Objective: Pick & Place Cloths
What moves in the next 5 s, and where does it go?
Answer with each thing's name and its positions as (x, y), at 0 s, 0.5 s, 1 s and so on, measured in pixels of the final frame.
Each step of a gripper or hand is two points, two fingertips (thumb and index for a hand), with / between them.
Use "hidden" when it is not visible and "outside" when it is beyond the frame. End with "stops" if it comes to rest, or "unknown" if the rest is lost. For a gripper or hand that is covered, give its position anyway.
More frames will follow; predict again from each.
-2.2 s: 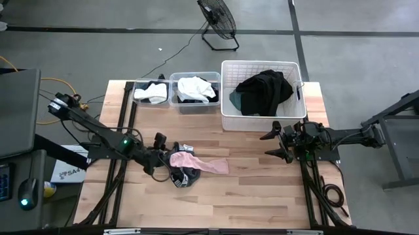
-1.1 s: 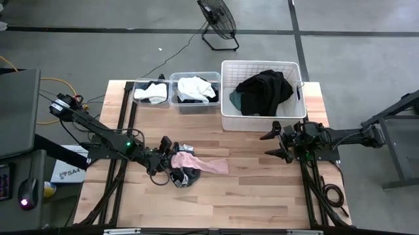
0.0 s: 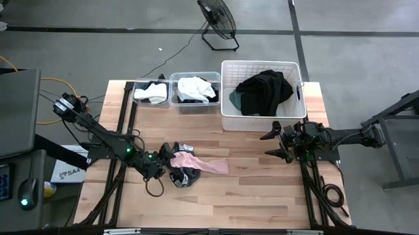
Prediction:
pink sock: (198, 163) (199, 161) (199, 160) (198, 157) (198, 157) (199, 157) (189, 143) (173, 119) (151, 88) stops
dark grey underwear: (184, 166) (184, 164) (183, 162) (181, 154) stops
robot's left gripper: (176, 157)/(172, 161) (178, 159)/(175, 161) (178, 151)/(178, 151) (180, 151)/(180, 151) (179, 153)/(179, 155) (181, 158)/(181, 158) (174, 129)/(174, 129) (162, 99)/(162, 100) (142, 72)/(142, 72) (129, 61)/(129, 61) (137, 69)/(137, 69)

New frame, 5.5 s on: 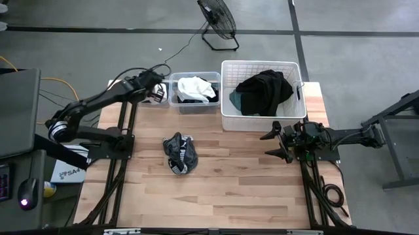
human hand: outside outside (156, 215)/(143, 214) (154, 213)/(140, 211) (152, 215)/(137, 214) (146, 223)/(131, 222) outside outside outside outside outside
robot's left gripper: (147, 86)/(147, 86) (150, 87)/(150, 87) (151, 91)/(151, 91) (153, 93)/(153, 93) (151, 89)/(156, 91) (146, 84)/(155, 87) (155, 91)/(163, 97) (165, 124)/(169, 133) (180, 138)/(181, 148) (180, 139)/(182, 154) (178, 144)/(180, 155)

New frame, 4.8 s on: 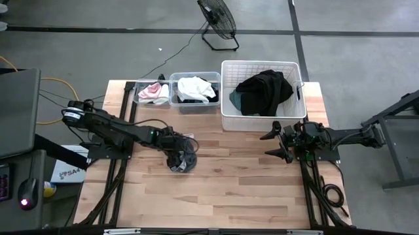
dark grey underwear: (181, 154) (187, 154) (192, 153) (183, 127) (174, 100) (173, 83) (186, 80) (199, 78) (198, 83) (198, 88) (198, 90)
robot's left gripper: (178, 142)/(180, 155) (183, 151)/(183, 153) (190, 150)/(190, 151) (171, 137)/(171, 138) (166, 100)/(167, 101) (161, 65)/(162, 66) (187, 52)/(189, 53) (197, 64)/(198, 64) (191, 84)/(192, 84) (199, 91)/(200, 92) (200, 95)/(201, 95)

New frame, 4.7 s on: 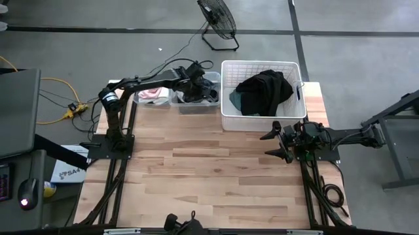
robot's left gripper: (199, 93)/(200, 94) (200, 95)/(201, 95) (199, 92)/(205, 94) (196, 85)/(205, 89) (197, 83)/(205, 87) (201, 77)/(209, 81) (202, 76)/(209, 83) (204, 80)/(207, 83) (201, 81)/(203, 84) (182, 75)/(182, 75) (181, 81)/(181, 81)

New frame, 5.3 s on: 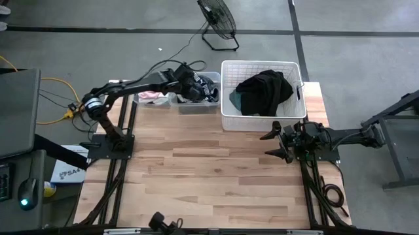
robot's left gripper: (188, 87)/(188, 87) (193, 92)/(193, 92) (194, 88)/(194, 88) (196, 76)/(196, 76) (194, 68)/(194, 68) (198, 87)/(198, 87) (196, 89)/(196, 89) (200, 86)/(200, 86) (201, 78)/(201, 78) (209, 99)/(209, 99) (196, 126)/(196, 126)

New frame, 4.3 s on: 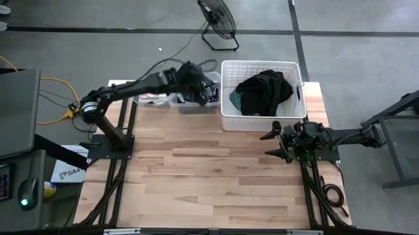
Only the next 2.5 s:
robot's left gripper: (205, 87)/(205, 87) (204, 117)/(204, 117) (183, 131)/(183, 131) (172, 134)/(172, 134) (167, 140)/(167, 140) (164, 142)/(164, 142)

